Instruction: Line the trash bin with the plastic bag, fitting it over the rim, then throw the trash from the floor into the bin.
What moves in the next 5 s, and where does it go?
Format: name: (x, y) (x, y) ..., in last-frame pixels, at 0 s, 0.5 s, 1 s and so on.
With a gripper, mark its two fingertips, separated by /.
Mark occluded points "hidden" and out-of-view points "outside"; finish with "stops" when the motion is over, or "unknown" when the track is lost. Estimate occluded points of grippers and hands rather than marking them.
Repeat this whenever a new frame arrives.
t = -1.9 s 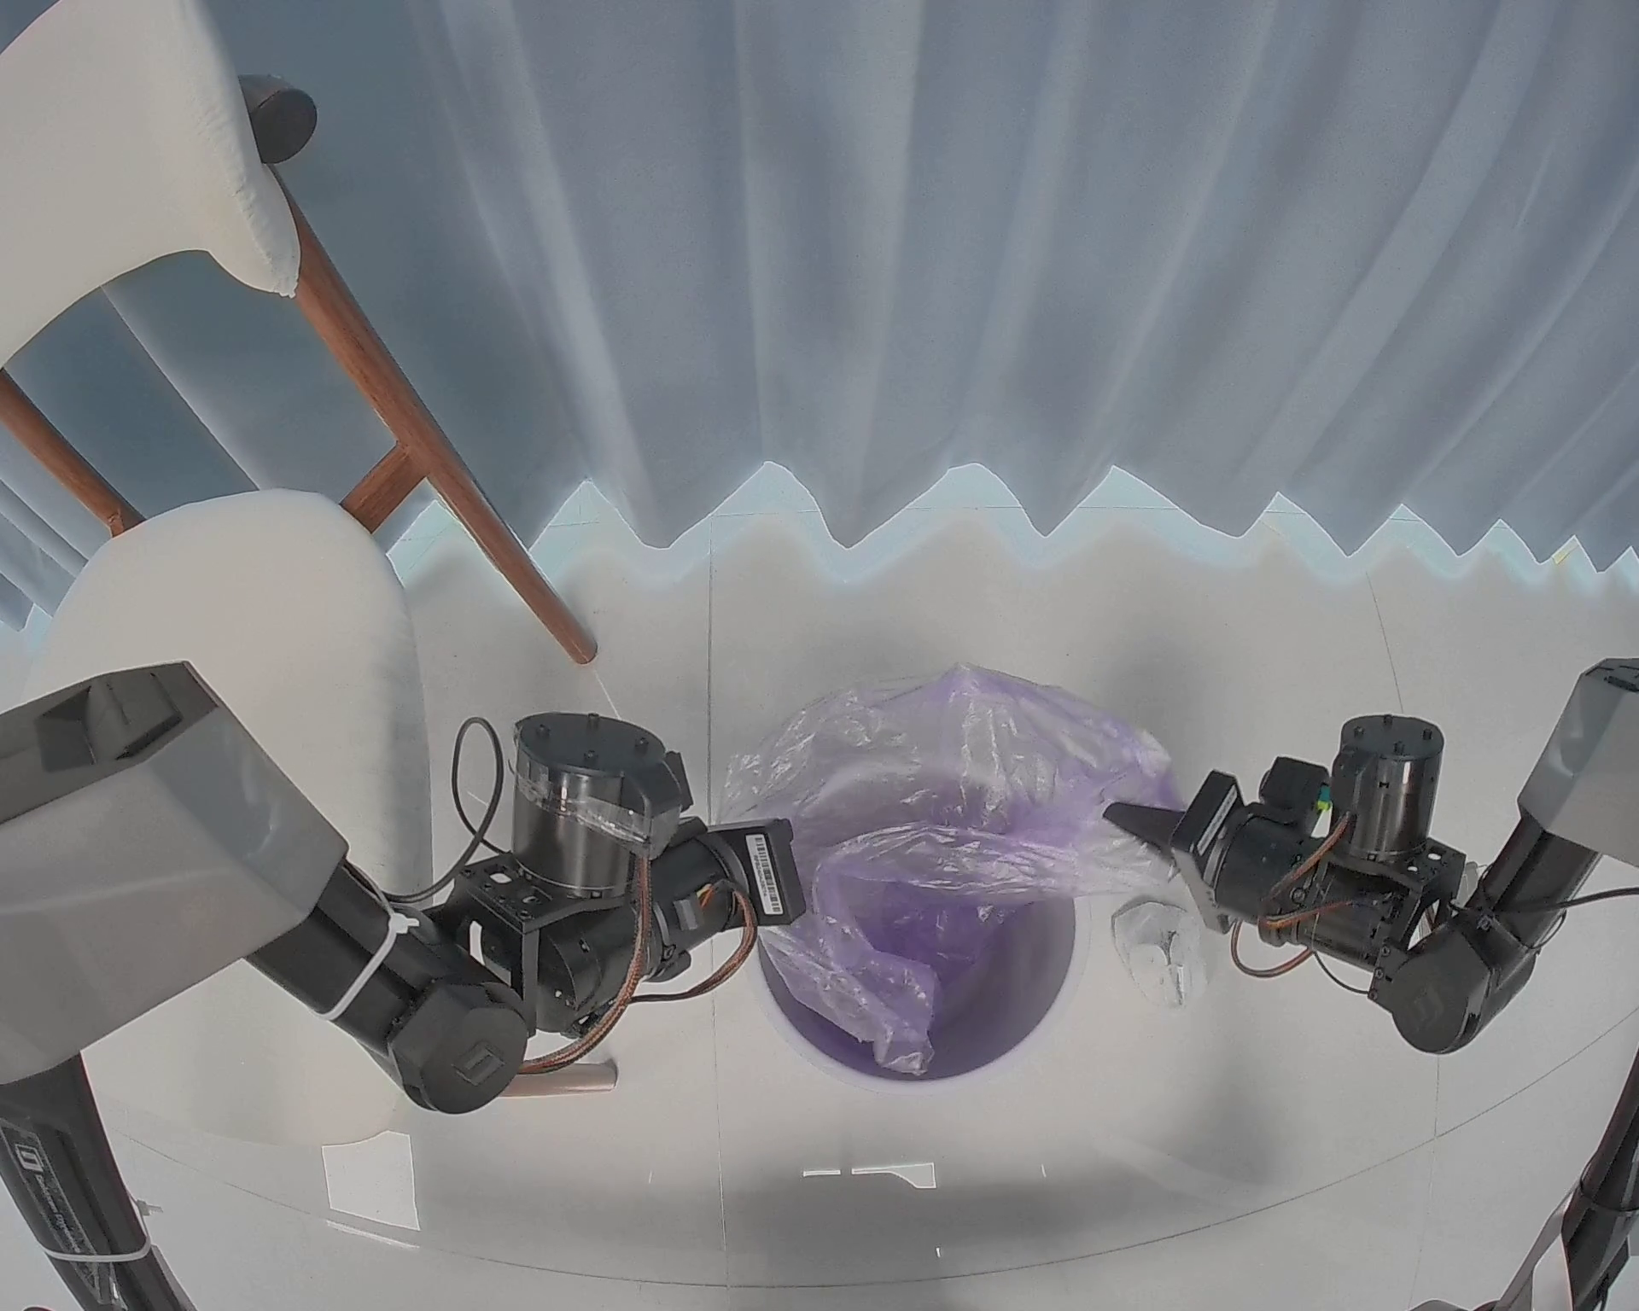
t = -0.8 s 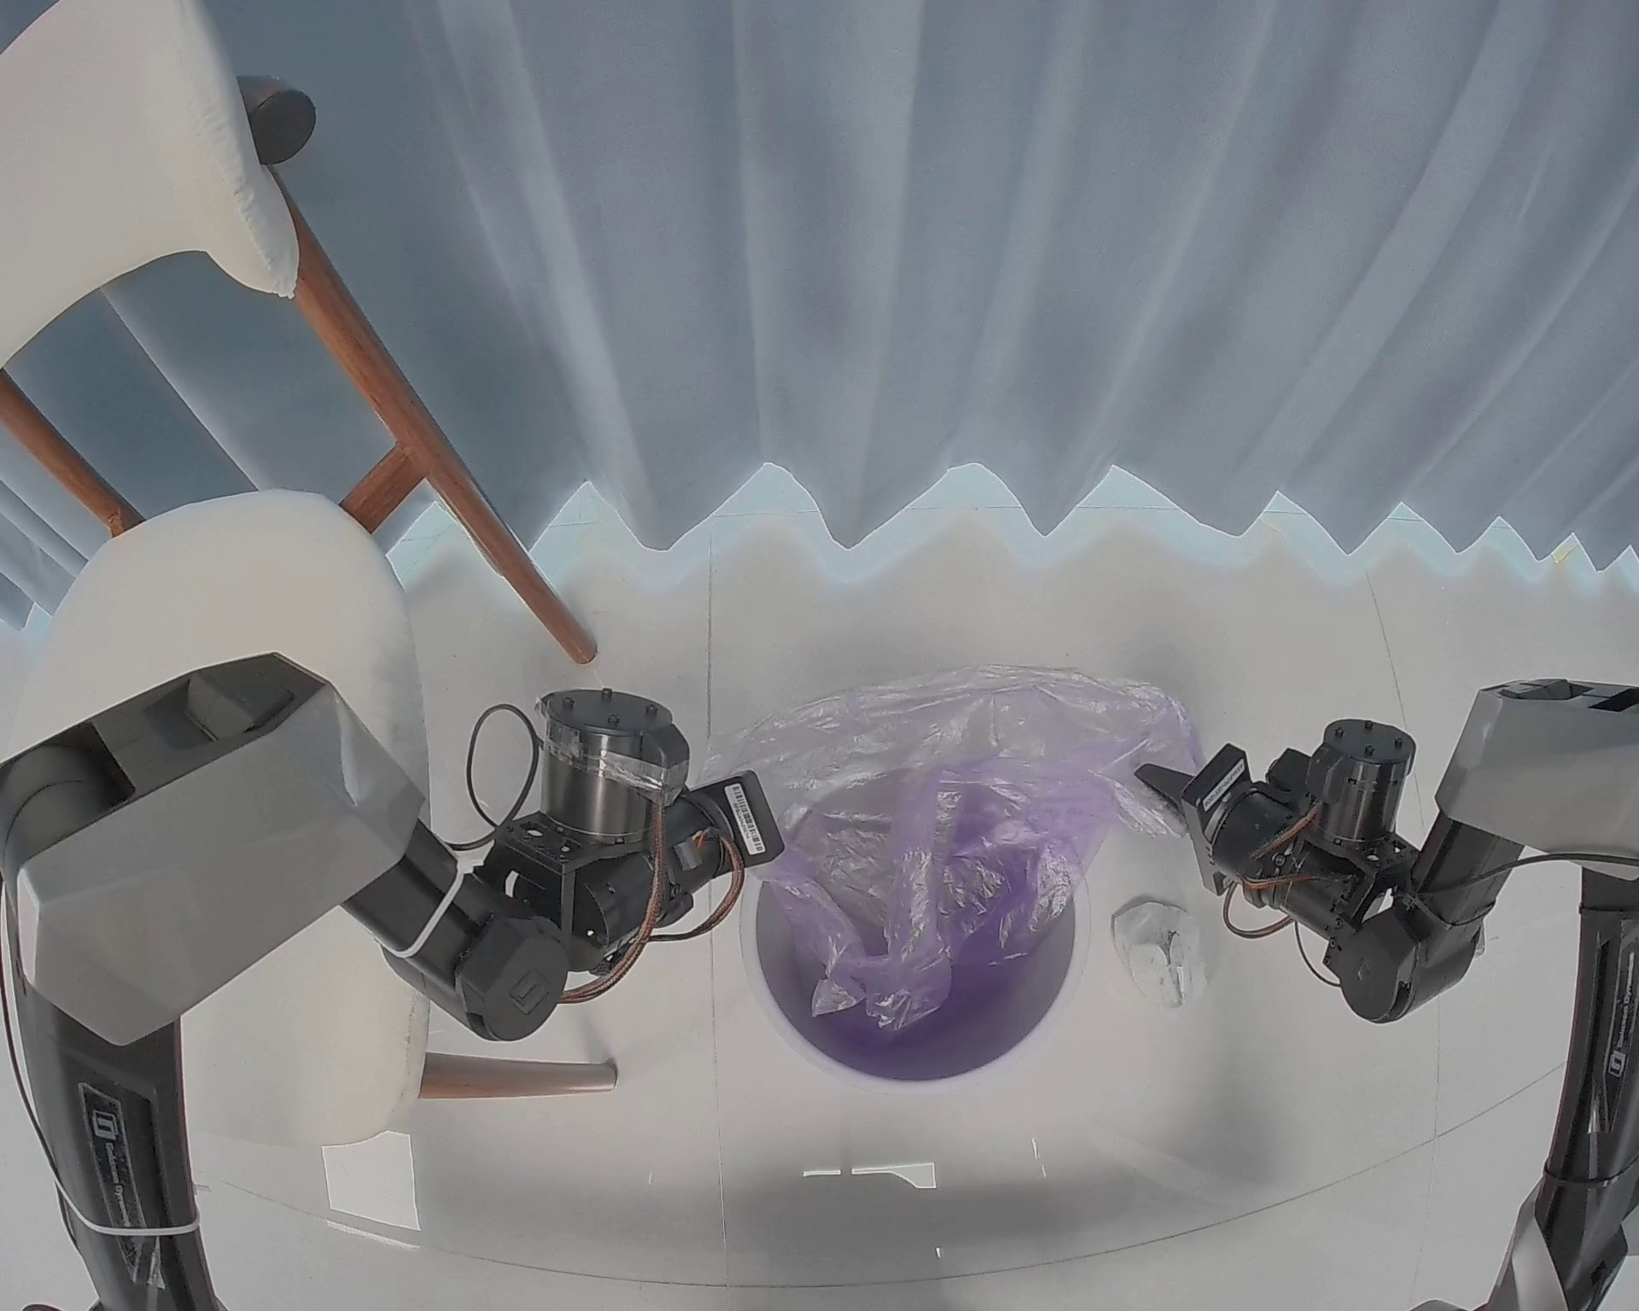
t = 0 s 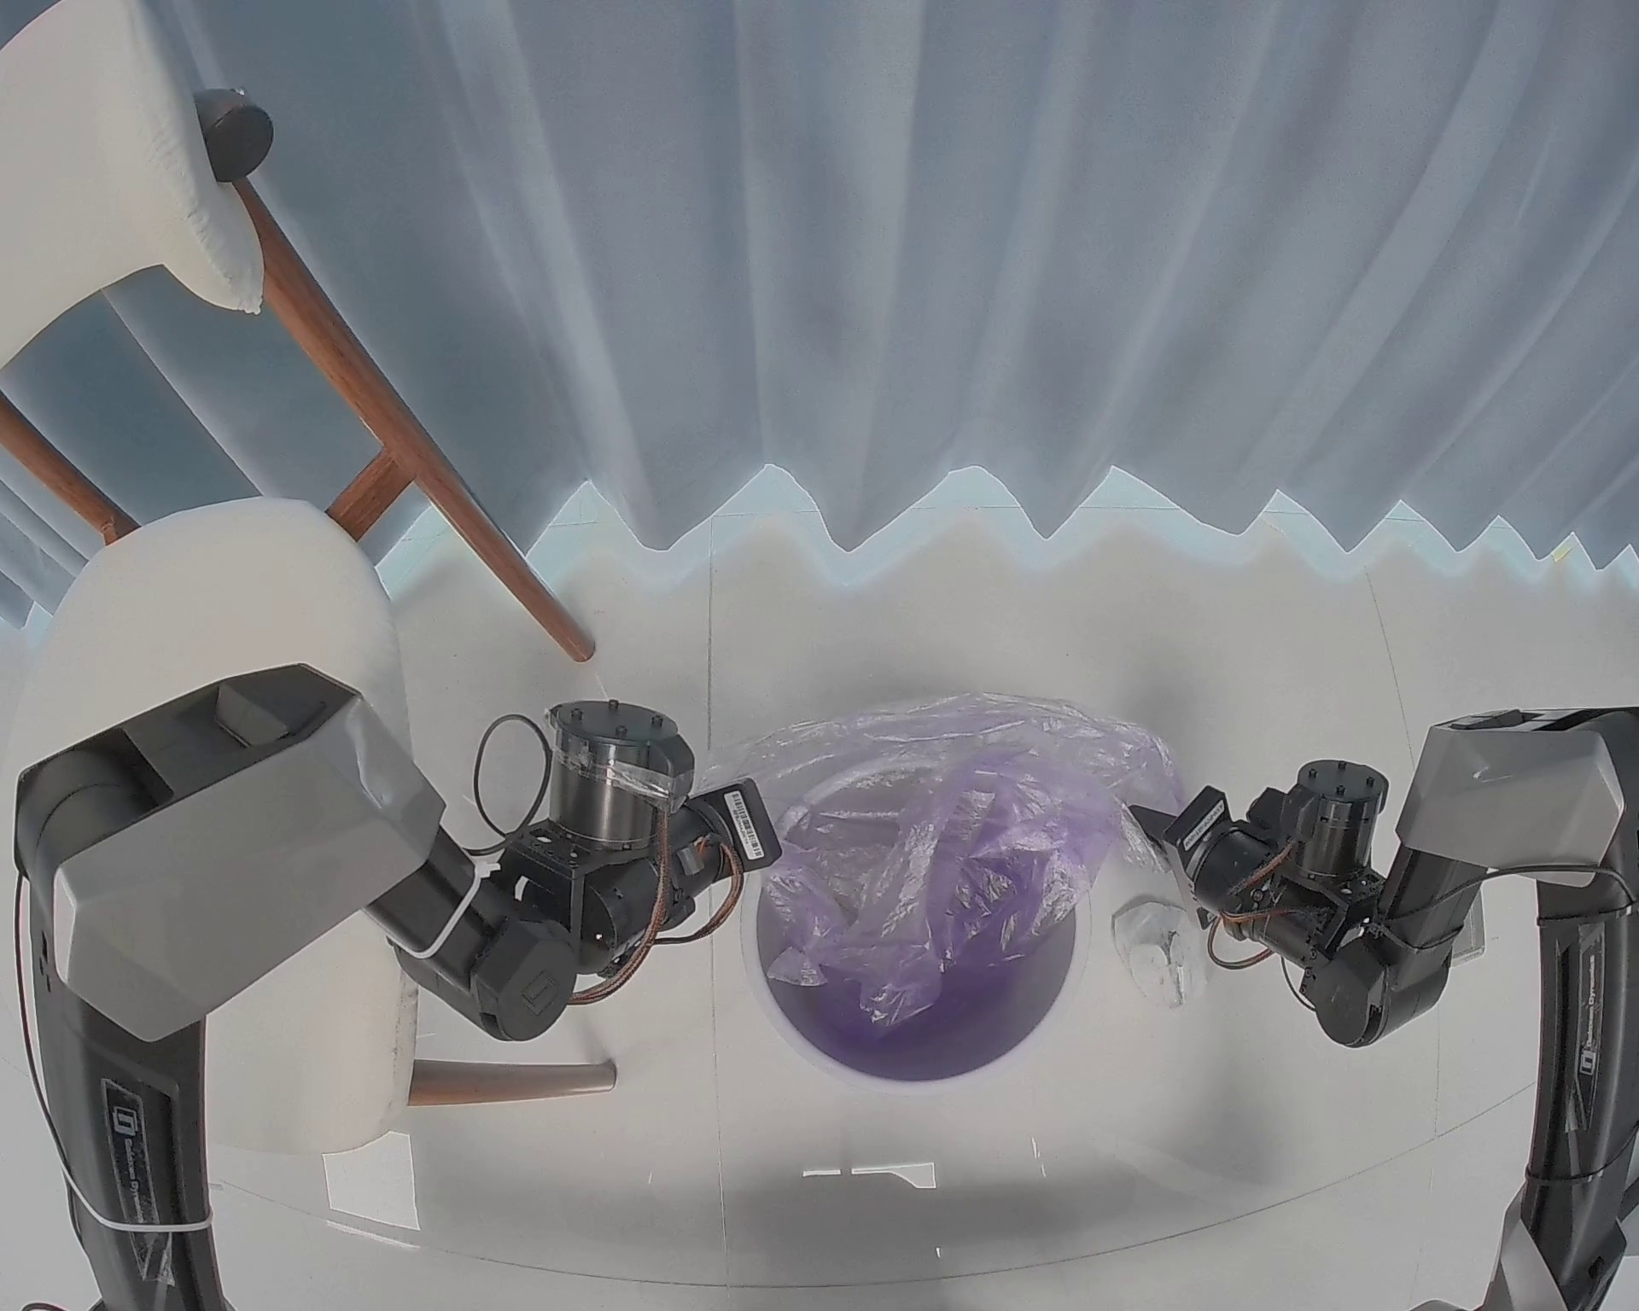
white chair with wooden legs: (210, 599) (225, 589) (225, 589) (225, 589) (223, 591) (211, 601) (199, 611) (190, 621) stops
robot's left gripper: (743, 802)/(749, 800) (744, 780)/(750, 778) (767, 795)/(773, 794) (777, 797)/(784, 796) (777, 797)/(784, 796) (776, 783)/(782, 781) (736, 831)/(743, 830) (602, 883)/(608, 881) (664, 890)/(670, 889) (671, 913)/(676, 912) (674, 943)/(680, 942)
robot's right gripper: (1130, 819)/(1132, 823) (1121, 772)/(1149, 841) (1043, 812)/(1095, 900) (930, 800)/(1004, 890) (897, 852)/(993, 908) (959, 885)/(965, 888) (1050, 887)/(1056, 890) (1127, 801)/(1131, 805) (1160, 793)/(1164, 798) (1176, 852)/(1180, 856) (1175, 916)/(1178, 920)

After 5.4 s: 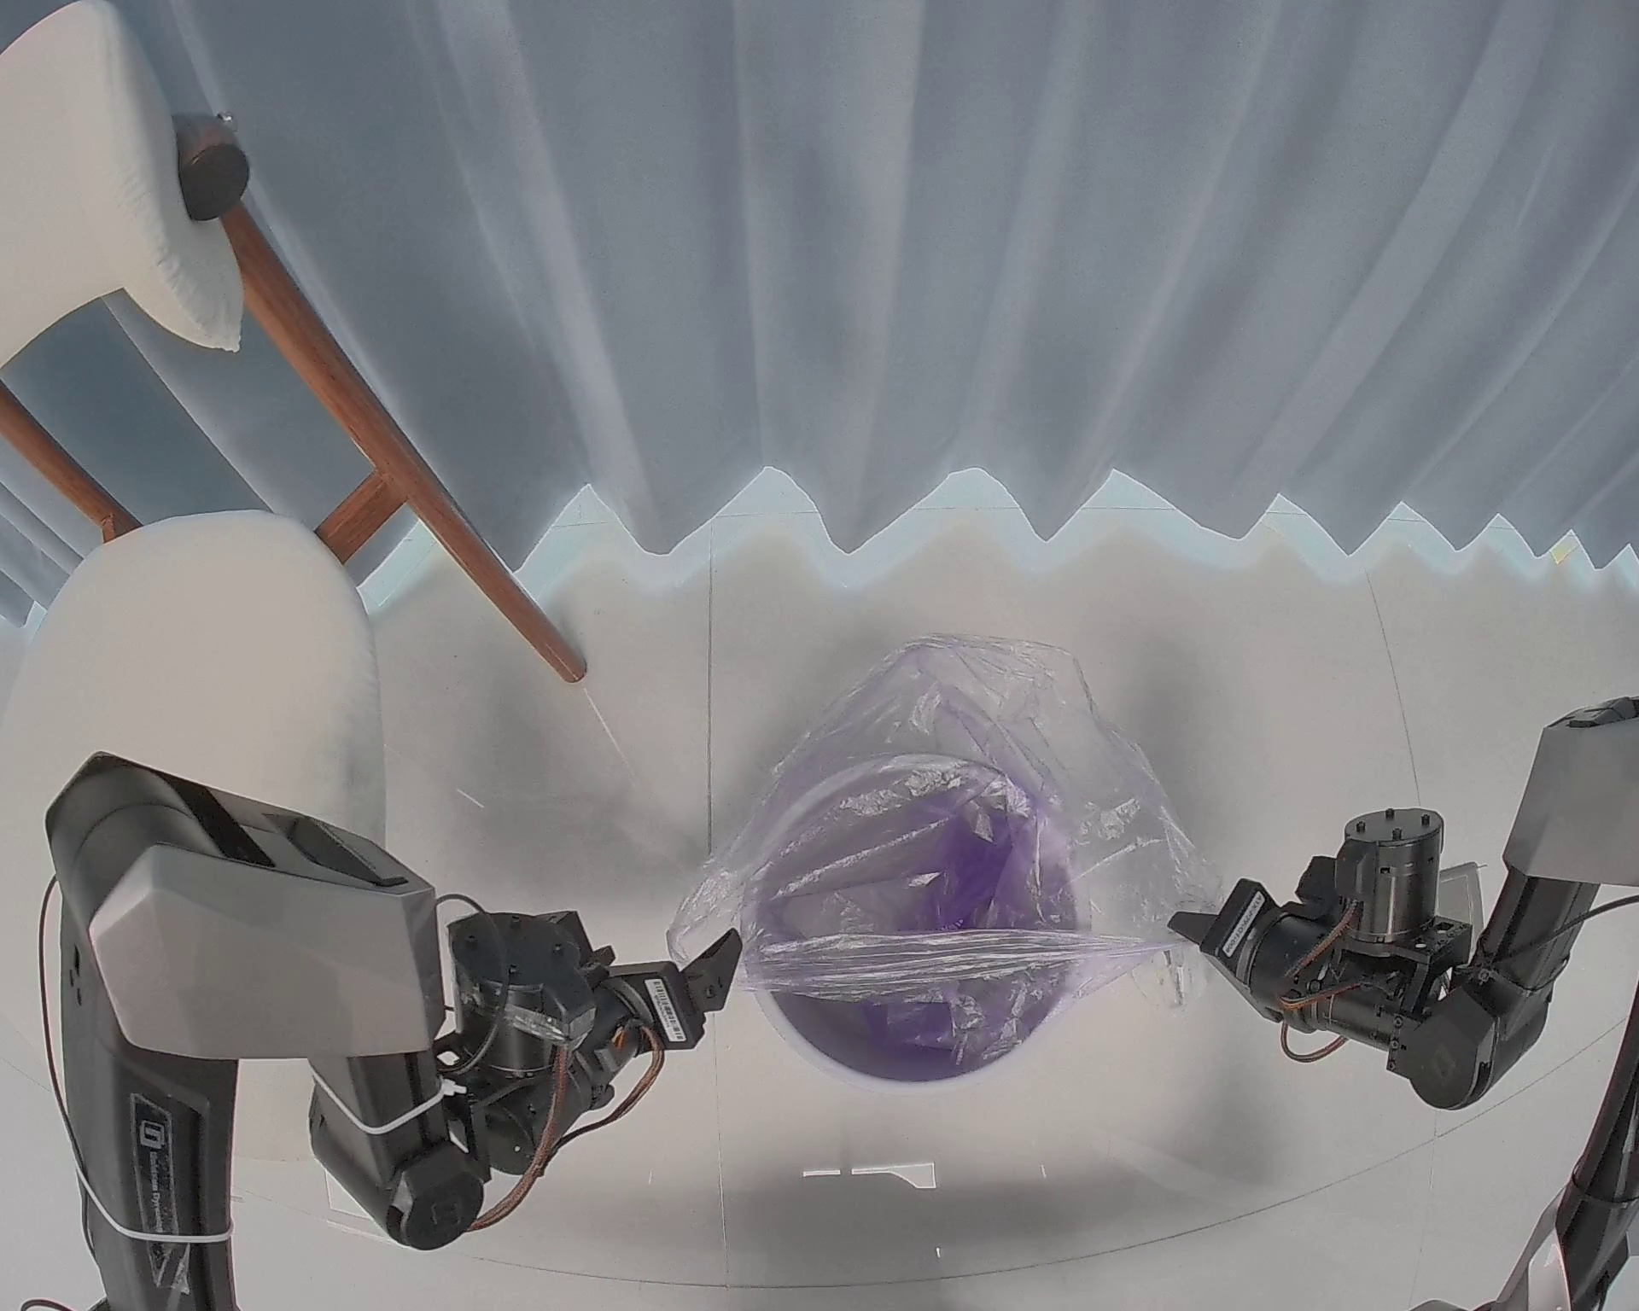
purple plastic bag: (937, 858) (926, 838) (920, 799) (924, 741) (922, 732) (921, 732) (920, 732) (920, 732) (921, 729) (913, 731) (892, 740)
white chair with wooden legs: (192, 620) (195, 597) (200, 555) (208, 492) stops
robot's left gripper: (615, 954)/(733, 941) (592, 899)/(724, 888) (614, 781)/(749, 800) (658, 433)/(762, 310) (654, 490)/(698, 421) (755, 880)/(865, 804) (862, 937)/(955, 832) (850, 921)/(919, 817) (868, 907)/(931, 800) (883, 893)/(887, 888) (879, 968)/(884, 963)
robot's right gripper: (1178, 929)/(1181, 933) (1166, 912)/(1169, 916) (1140, 892)/(1143, 897) (1130, 839)/(1134, 844) (1100, 798)/(1153, 879) (1106, 786)/(1158, 870) (1115, 768)/(1165, 854) (1117, 762)/(1166, 849) (1115, 766)/(1165, 851) (1117, 761)/(1165, 847) (1123, 756)/(1174, 839)

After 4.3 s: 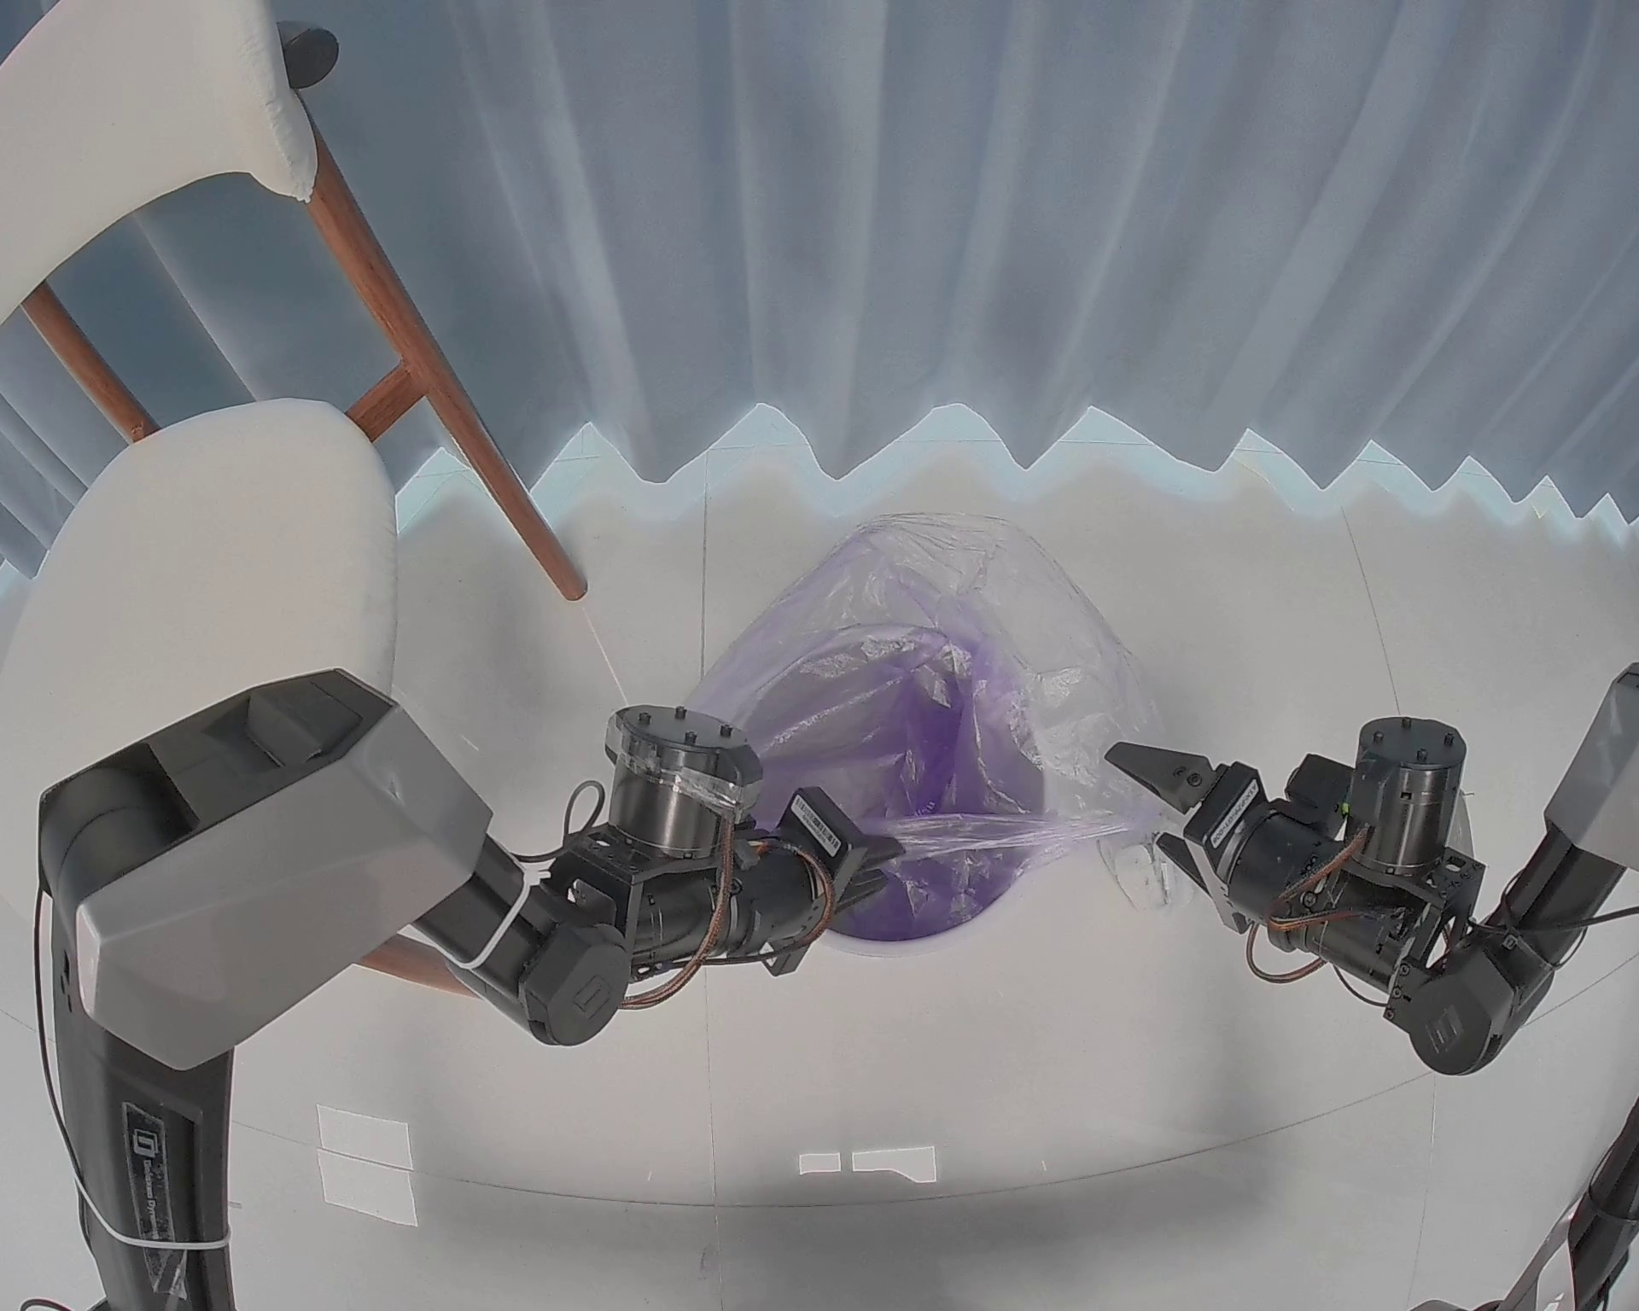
purple plastic bag: (922, 727) (900, 736) (879, 745) (864, 749) (868, 750) (870, 752) (901, 760) (912, 762) (903, 761) stops
robot's left gripper: (884, 874)/(899, 848) (881, 934)/(885, 929) (846, 1023)/(851, 1020) (838, 1019)/(843, 1016) (877, 989)/(883, 985) (888, 1008)/(894, 1005) (875, 1026)/(881, 1024) (842, 1025)/(847, 1023) (799, 992)/(804, 990) (776, 1003)/(819, 985) (737, 1011)/(865, 965)
robot's right gripper: (1117, 761)/(1165, 847) (1120, 759)/(1170, 843) (1127, 749)/(1178, 833) (1023, 846)/(1103, 894) (959, 835)/(1071, 832) (974, 773)/(1081, 770) (1131, 745)/(1137, 746) (1129, 840)/(1134, 842) (1114, 838)/(1119, 840) (1089, 829)/(1145, 861) (1087, 828)/(1147, 877)

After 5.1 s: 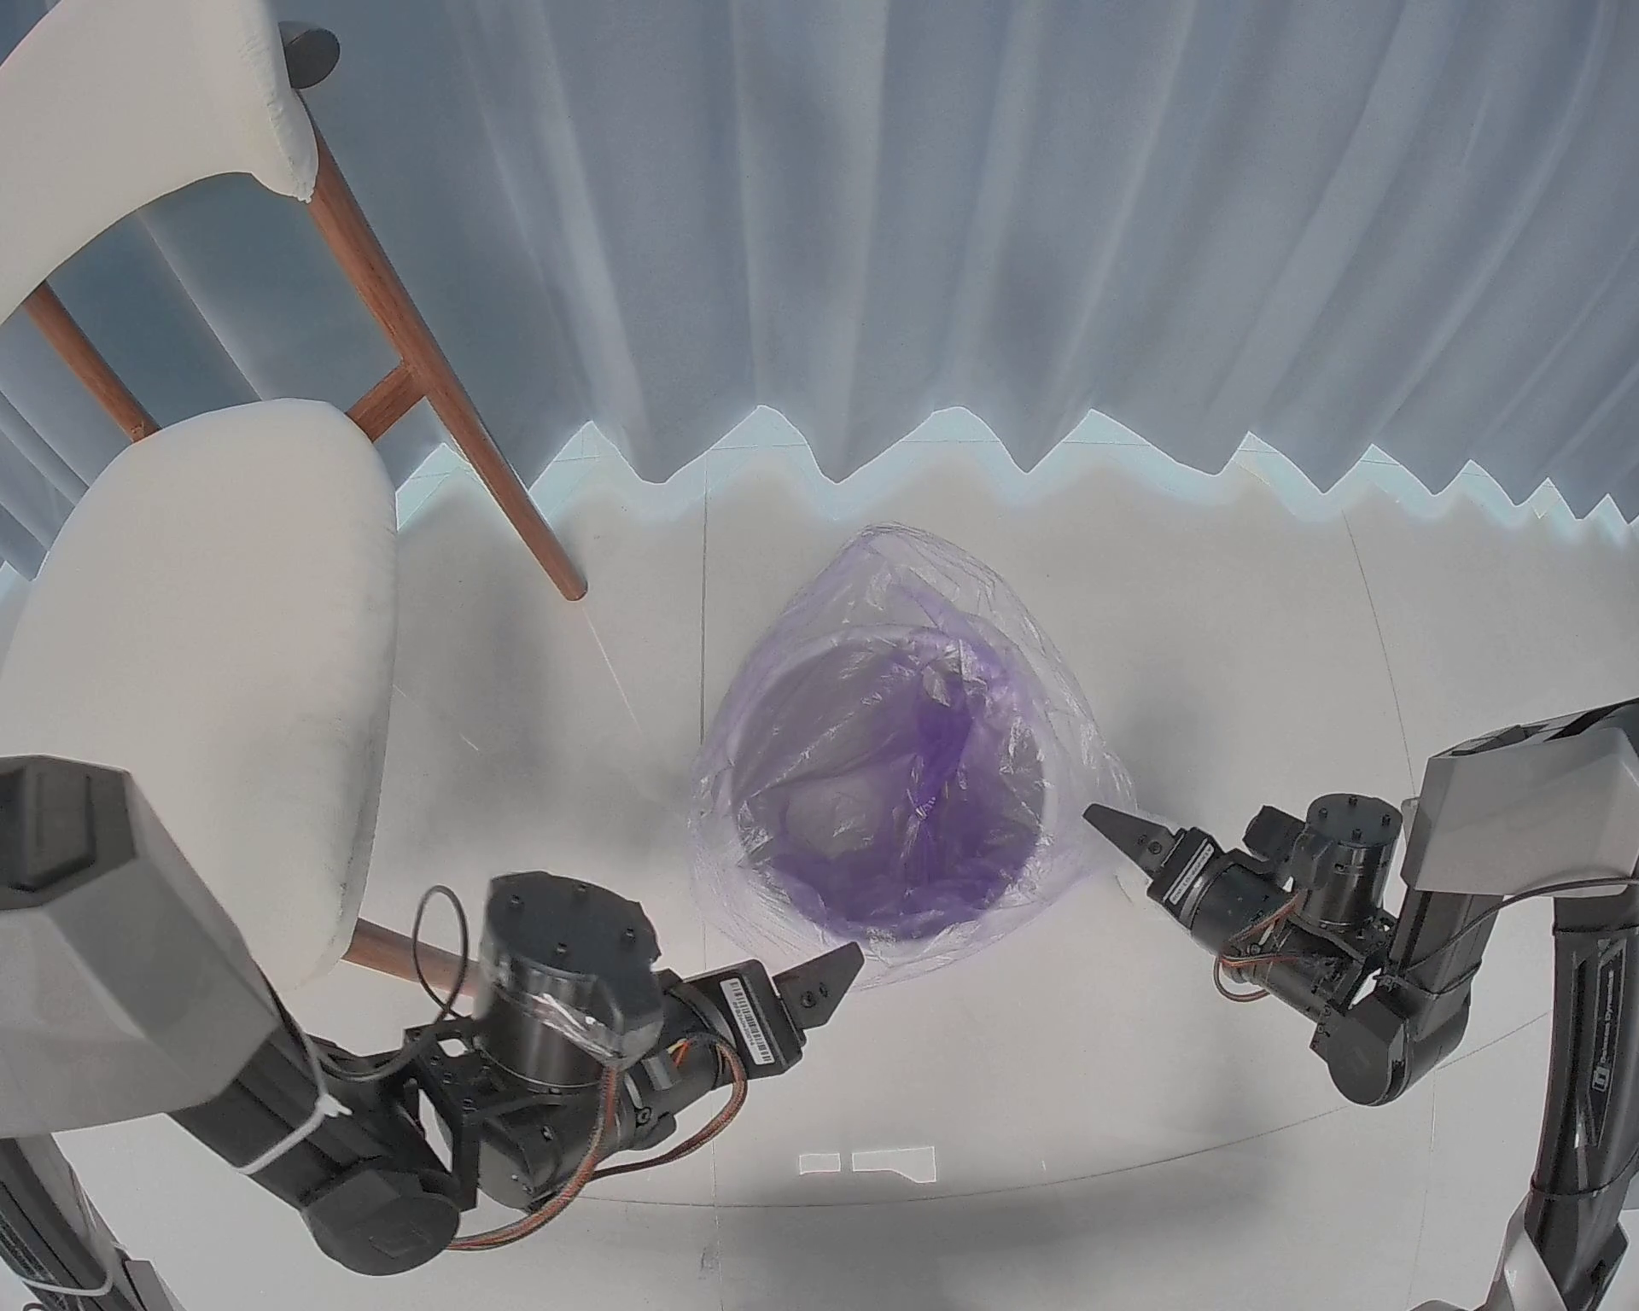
purple plastic bag: (899, 768) (905, 800) (909, 846) (912, 896) (912, 896) (912, 896) (912, 896) (911, 896) (908, 897) (901, 900) (895, 901)
white chair with wooden legs: (210, 481) (204, 511) (197, 564) (189, 622) stops
robot's left gripper: (721, 993)/(854, 956) (655, 828)/(800, 812) (636, 866)/(783, 848) (622, 891)/(749, 868) (651, 869)/(714, 855) (686, 855)/(691, 854) (650, 882)/(757, 864) (684, 886)/(748, 874) (691, 875)/(697, 874) (676, 879)/(681, 878) (609, 902)/(714, 874)
robot's right gripper: (1094, 821)/(1149, 874) (1111, 793)/(1156, 854) (1125, 768)/(1167, 833) (1125, 769)/(1167, 833) (1123, 771)/(1166, 835) (1123, 772)/(1166, 835) (1121, 773)/(1164, 836) (1118, 779)/(1162, 841) stops

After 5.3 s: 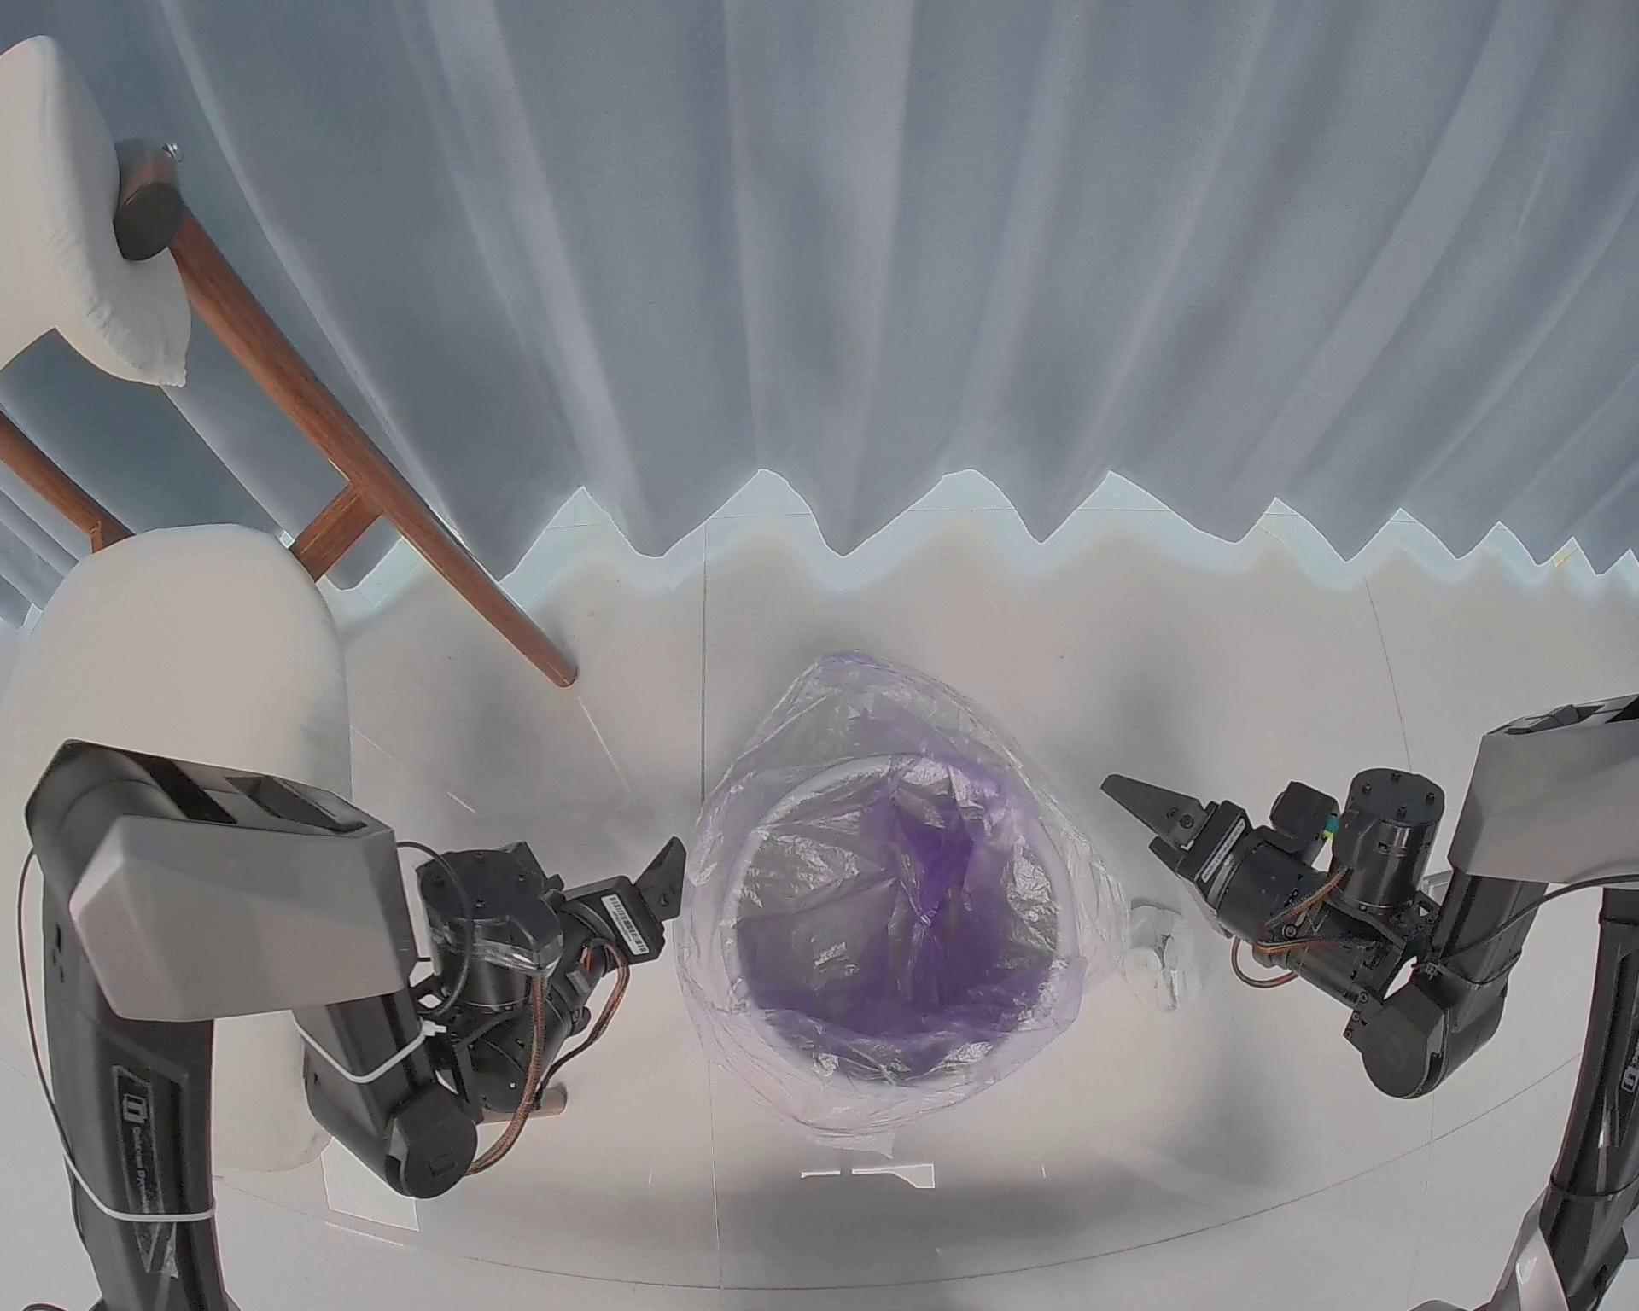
purple plastic bag: (894, 901) (894, 901) (894, 901) (894, 926) (894, 972) (894, 1001) stops
white chair with wooden legs: (169, 638) (182, 627) (182, 627) (179, 655) (168, 711) (159, 740) (174, 728) stops
robot's left gripper: (562, 880)/(674, 847) (651, 680)/(795, 633) (692, 288)/(861, 168) (509, 238)/(615, 97) (472, 157)/outside (421, 79)/outside (492, 322)/(596, 197) (609, 489)/(743, 421) (619, 513)/(769, 478) stops
robot's right gripper: (1113, 793)/(1158, 853) (1113, 792)/(1158, 853) (1160, 718)/(1202, 791) (1187, 694)/(1241, 761) (1180, 710)/(1246, 762) (1146, 722)/(1222, 757) (1034, 776)/(1111, 773) (944, 786)/(1024, 772) (907, 806)/(988, 784) (951, 800)/(957, 798) (1013, 778)/(1018, 779)

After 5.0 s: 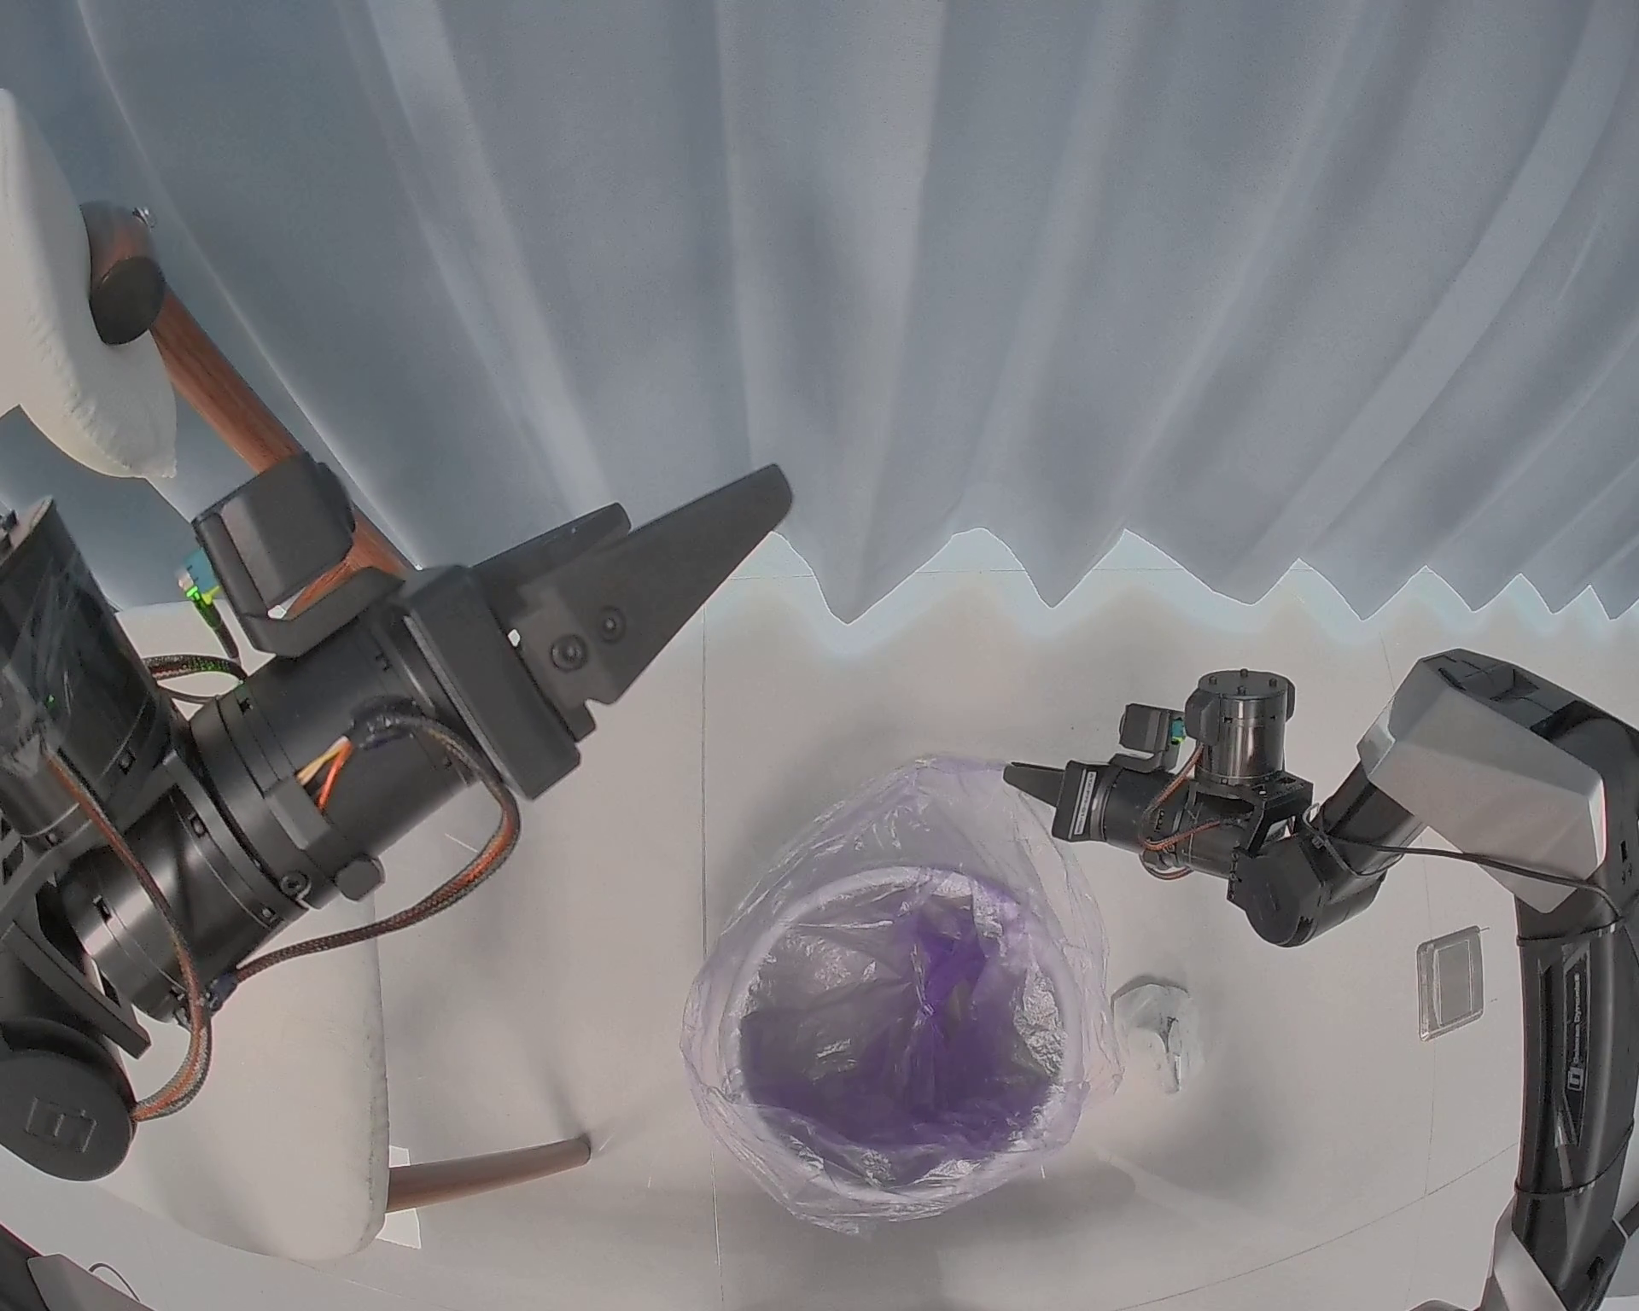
purple plastic bag: (904, 996) (902, 1005) (901, 1009) (901, 1009) (901, 1009) (901, 1004) (894, 899) (892, 805) (891, 730) stops
white chair with wooden legs: (184, 725) (184, 725) (184, 725) (184, 725) (184, 725) (184, 719) (197, 584) (216, 493) (230, 420) stops
robot's left gripper: (618, 514)/(771, 486) (621, 524)/(775, 501) (622, 526)/(777, 508) (582, 456)/(726, 412) (544, 369)/(676, 295) (528, 311)/(618, 188) (537, 325)/(624, 199) (543, 373)/(635, 262) (555, 564)/(648, 497) (592, 794)/(673, 734) (626, 839)/(700, 777)
robot's right gripper: (1013, 778)/(1018, 779) (996, 818)/(1000, 818) (997, 837)/(1001, 837) (986, 790)/(1047, 814) (1106, 710)/(1150, 752) (1179, 628)/(1202, 685) (1189, 617)/(1209, 675) (1187, 618)/(1208, 675) (1195, 607)/(1214, 664) stops

